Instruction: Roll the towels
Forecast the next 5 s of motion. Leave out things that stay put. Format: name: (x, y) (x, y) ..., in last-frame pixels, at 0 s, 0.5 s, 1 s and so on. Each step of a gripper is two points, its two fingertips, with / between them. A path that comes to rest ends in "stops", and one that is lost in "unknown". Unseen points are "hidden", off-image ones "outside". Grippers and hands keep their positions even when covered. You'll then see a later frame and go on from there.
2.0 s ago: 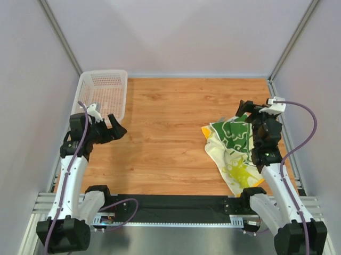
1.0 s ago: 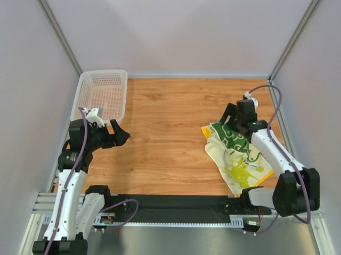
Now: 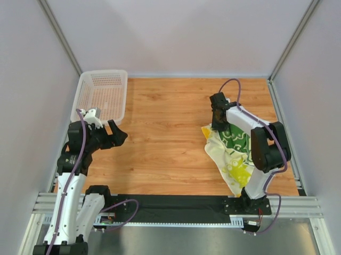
green patterned towel: (235, 137) (225, 136) (191, 133) (191, 133) (192, 133) (190, 132) (179, 132) (173, 134) stops
yellow and white towel: (236, 161) (234, 162) (230, 165) (230, 165) (230, 165) (227, 167) (220, 153) (235, 117) (242, 98) stops
robot's left gripper: (112, 137)/(127, 134) (111, 137)/(125, 134) (113, 140)/(129, 136) (143, 147)/(159, 147) (159, 143)/(159, 143) (154, 134)/(154, 134) (143, 144)/(143, 144) (138, 156)/(138, 156) (140, 158)/(140, 158) (141, 160)/(141, 160) (144, 158)/(144, 158)
robot's right gripper: (217, 131)/(219, 131) (198, 118)/(198, 118) (173, 144)/(188, 138) (212, 131)/(228, 134) (213, 148)/(226, 151) (208, 168)/(215, 170) (215, 151)/(215, 151) (245, 89)/(245, 89) (211, 82)/(227, 87) (177, 107)/(190, 105) (185, 114)/(191, 113)

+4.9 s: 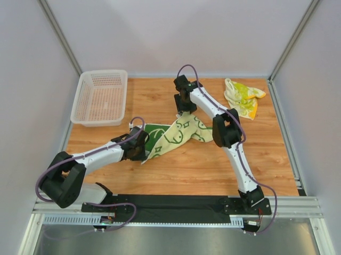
green patterned towel: (175, 135) (176, 138) (172, 146) (172, 148) (173, 150) (173, 152) (171, 154) (171, 151) (184, 112) (180, 140) (178, 151)
robot's left gripper: (144, 158)/(144, 158) (142, 155)/(142, 155) (136, 157)/(136, 157) (135, 160)/(135, 160) (135, 163)/(135, 163) (135, 162)/(135, 162) (133, 163)/(133, 163) (135, 151)/(135, 151) (149, 97)/(149, 97) (136, 163)/(136, 163) (138, 168)/(138, 168)
robot's right gripper: (184, 114)/(192, 113) (199, 118)/(199, 118) (204, 154)/(218, 159) (190, 154)/(196, 153) (183, 164)/(191, 162) (186, 163)/(187, 163) (194, 163)/(194, 162) (211, 144)/(211, 144) (230, 93)/(230, 93) (222, 157)/(222, 157) (221, 161)/(221, 161)

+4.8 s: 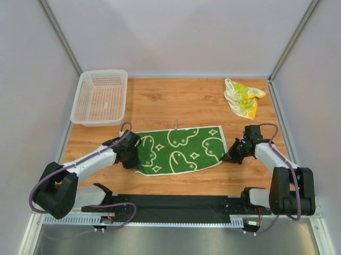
green patterned towel: (178, 151) (177, 152) (177, 152) (177, 152) (175, 146) (175, 142) (176, 140) (175, 140) (175, 140) (176, 140) (173, 142)
robot's left gripper: (138, 168)/(138, 168) (134, 171)/(134, 171) (131, 174)/(136, 172) (137, 175)/(137, 175) (135, 166)/(135, 166) (134, 150)/(134, 150) (134, 145)/(134, 145) (117, 142)/(133, 136) (117, 159)/(132, 152) (129, 151)/(131, 150) (128, 150)/(128, 150)
robot's right gripper: (221, 159)/(221, 159) (219, 161)/(225, 166) (222, 162)/(228, 168) (227, 166)/(227, 166) (228, 145)/(228, 145) (224, 130)/(224, 130) (221, 124)/(221, 124) (219, 113)/(230, 123) (220, 131)/(230, 140) (220, 134)/(228, 142) (220, 141)/(228, 148)

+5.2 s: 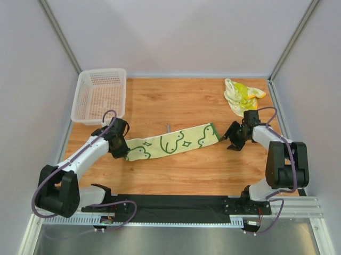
green patterned towel: (172, 143) (170, 144) (171, 144) (187, 145) (187, 145) (182, 144) (179, 142) (172, 145) (166, 147) (162, 148) (161, 148)
robot's left gripper: (125, 156)/(125, 156) (117, 163)/(130, 157) (115, 157)/(132, 151) (118, 150)/(135, 147) (115, 149)/(132, 146) (109, 147)/(127, 144) (106, 146)/(125, 143) stops
robot's right gripper: (220, 140)/(227, 147) (217, 140)/(222, 144) (220, 141)/(220, 141) (237, 136)/(237, 136) (235, 138)/(235, 138) (216, 131)/(216, 131) (197, 128)/(197, 128) (174, 136)/(174, 136) (158, 148)/(158, 148) (151, 145)/(151, 145) (142, 152)/(142, 152)

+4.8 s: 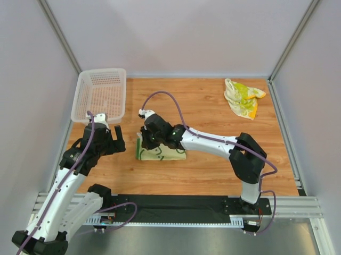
robot's left gripper: (105, 146)/(124, 143) (105, 146)/(124, 143) (106, 147)/(124, 144) (121, 148)/(138, 146) (132, 143)/(146, 143) (138, 144)/(147, 144) (143, 144)/(144, 144) (143, 143)/(143, 143) (133, 144)/(144, 144) (135, 144)/(147, 143) (138, 155)/(149, 153)
robot's right gripper: (144, 145)/(144, 145) (140, 158)/(148, 154) (154, 139)/(167, 134) (190, 146)/(200, 147) (189, 152)/(196, 152) (187, 152)/(193, 153) (184, 154)/(189, 154) (187, 157)/(187, 157) (187, 159)/(195, 160) (180, 140)/(183, 140) (183, 148)/(185, 148)

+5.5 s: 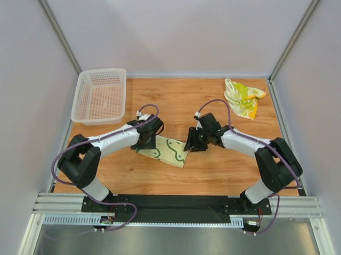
green patterned towel: (163, 150) (163, 149) (163, 150) (163, 151) (160, 152) (159, 153) (159, 154) (161, 156) (163, 158) (162, 158) (160, 157)
robot's left gripper: (137, 148)/(149, 147) (154, 141)/(172, 145) (179, 158)/(194, 165) (181, 164)/(190, 167) (178, 167)/(178, 167) (174, 170)/(174, 170) (175, 169)/(175, 169) (174, 170)/(174, 170) (178, 176)/(178, 176) (172, 174)/(172, 174) (167, 172)/(167, 172)
robot's right gripper: (184, 150)/(190, 150) (204, 138)/(214, 140) (220, 149)/(229, 152) (220, 152)/(229, 155) (203, 150)/(213, 154) (183, 152)/(191, 156) (179, 155)/(185, 159) (183, 156)/(183, 156) (189, 146)/(198, 150) (195, 144)/(205, 147) (187, 154)/(191, 154)

